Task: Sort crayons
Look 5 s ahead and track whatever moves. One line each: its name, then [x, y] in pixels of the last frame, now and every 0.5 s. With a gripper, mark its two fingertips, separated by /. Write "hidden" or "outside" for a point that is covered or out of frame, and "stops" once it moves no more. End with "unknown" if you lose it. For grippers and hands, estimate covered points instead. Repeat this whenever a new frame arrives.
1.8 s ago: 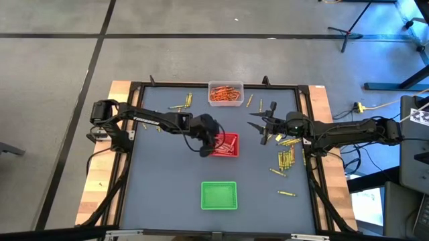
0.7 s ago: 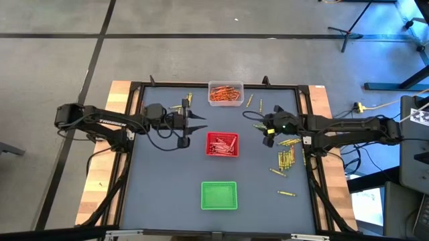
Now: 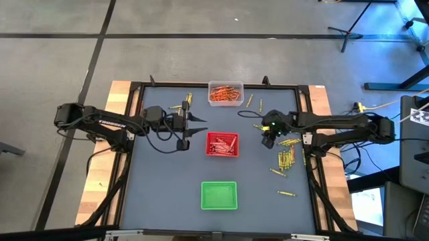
yellow crayon: [261, 128] [261, 128] [261, 128] [261, 128] [260, 128] [259, 128] [256, 127] hidden hidden [221, 189] [221, 192]
robot's left gripper: [208, 122]/[207, 128] [208, 120]/[208, 126] [208, 120]/[208, 126] [208, 121]/[208, 127] [208, 121]/[208, 127] [208, 121]/[208, 127] [208, 127]/[208, 133] [206, 144]/[205, 150] [204, 149]/[204, 155] stops
robot's right gripper: [262, 135]/[265, 129] [259, 133]/[262, 127] [260, 132]/[261, 130] [258, 128]/[258, 128] [257, 134]/[258, 129] [257, 133]/[258, 132] [255, 132]/[255, 131] [243, 148]/[243, 147] [231, 173]/[231, 172] [222, 188]/[222, 188] [222, 192]/[221, 188]

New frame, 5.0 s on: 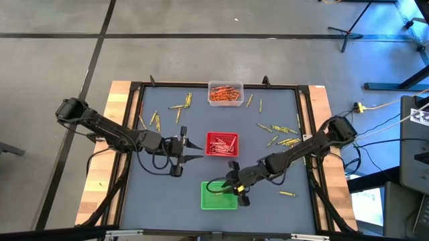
yellow crayon: [265, 128] [265, 128] hidden [265, 128] [265, 128] [264, 127] hidden hidden [219, 193] [219, 198] [220, 206]
robot's right gripper: [223, 193]/[222, 187] [245, 162]/[245, 155] [259, 126]/[262, 120] [265, 121]/[268, 116] [261, 127]/[264, 123] [262, 127]/[262, 126] [256, 128]/[256, 128] [236, 149]/[236, 148] [223, 179]/[223, 178] [220, 195]/[219, 194] [230, 192]/[227, 182]

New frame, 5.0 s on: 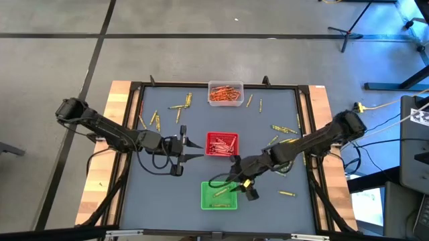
robot's right gripper: [230, 192]/[227, 182] [245, 161]/[244, 152] [262, 135]/[264, 128] [272, 130]/[276, 124] [274, 135]/[277, 129] [272, 134]/[275, 128] [273, 132]/[274, 130] [273, 127]/[273, 126] [253, 132]/[253, 131] [228, 167]/[228, 166] [221, 192]/[221, 191]

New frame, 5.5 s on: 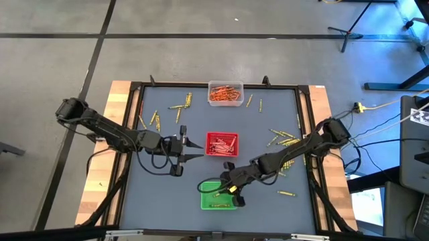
yellow crayon: [272, 141] hidden hidden hidden hidden hidden hidden hidden hidden [223, 190] [219, 199]
robot's right gripper: [219, 193]/[219, 190] [230, 192]/[228, 184] [245, 180]/[244, 172] [265, 155]/[266, 149] [267, 152]/[269, 146] [271, 146]/[270, 140] [270, 144]/[270, 144] [257, 144]/[257, 143] [228, 174]/[227, 173] [227, 186]/[227, 186] [227, 188]/[227, 187]

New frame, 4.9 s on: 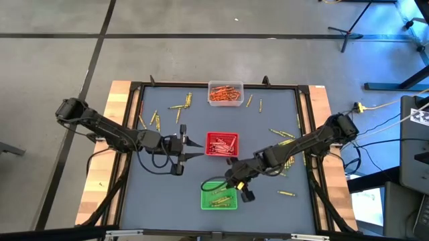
robot's right gripper: [227, 188]/[227, 188] [232, 181]/[231, 175] [248, 152]/[248, 145] [261, 129]/[263, 124] [270, 125]/[273, 121] [276, 124]/[280, 120] [274, 133]/[276, 129] [272, 132]/[273, 130] [266, 129]/[266, 129] [248, 139]/[248, 139] [231, 165]/[231, 164]

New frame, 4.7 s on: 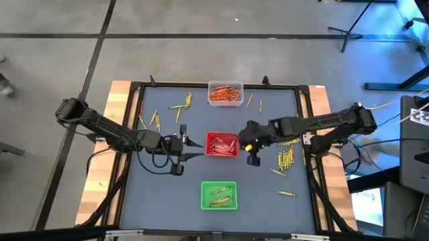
robot's right gripper: [241, 148]/[241, 148] [224, 175]/[224, 174] [220, 192]/[220, 191] [227, 192]/[225, 184] [244, 165]/[243, 156] [261, 136]/[264, 129] [276, 131]/[281, 126] [282, 135]/[285, 129] [282, 135]/[285, 131] [281, 130]/[281, 129] [267, 129]/[268, 129]

